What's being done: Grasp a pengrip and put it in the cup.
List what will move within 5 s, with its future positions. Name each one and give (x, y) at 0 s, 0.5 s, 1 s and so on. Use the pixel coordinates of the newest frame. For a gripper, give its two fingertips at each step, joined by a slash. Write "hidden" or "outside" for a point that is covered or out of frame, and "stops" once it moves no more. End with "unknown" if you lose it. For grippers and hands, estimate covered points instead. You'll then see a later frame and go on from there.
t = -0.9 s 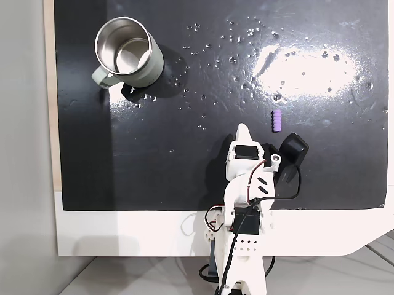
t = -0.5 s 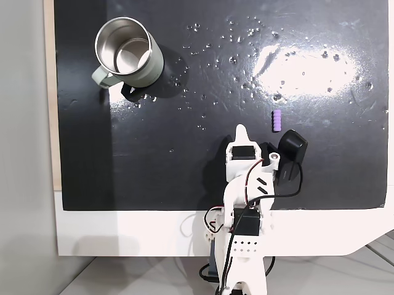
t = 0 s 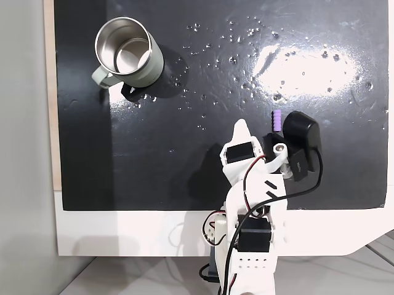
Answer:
gripper: (247, 125)/(247, 125) (276, 107)/(276, 107) (282, 121)/(275, 117) (284, 127)/(259, 117) (287, 125)/(264, 116) (285, 124)/(265, 117) (286, 119)/(281, 117) (284, 121)/(284, 121) (265, 100)/(265, 100) (208, 70)/(208, 70) (153, 55)/(153, 55)

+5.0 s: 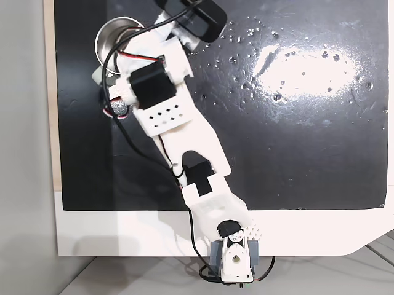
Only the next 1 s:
gripper: (153, 55)/(153, 55) (124, 46)/(124, 46) (122, 42)/(106, 27)

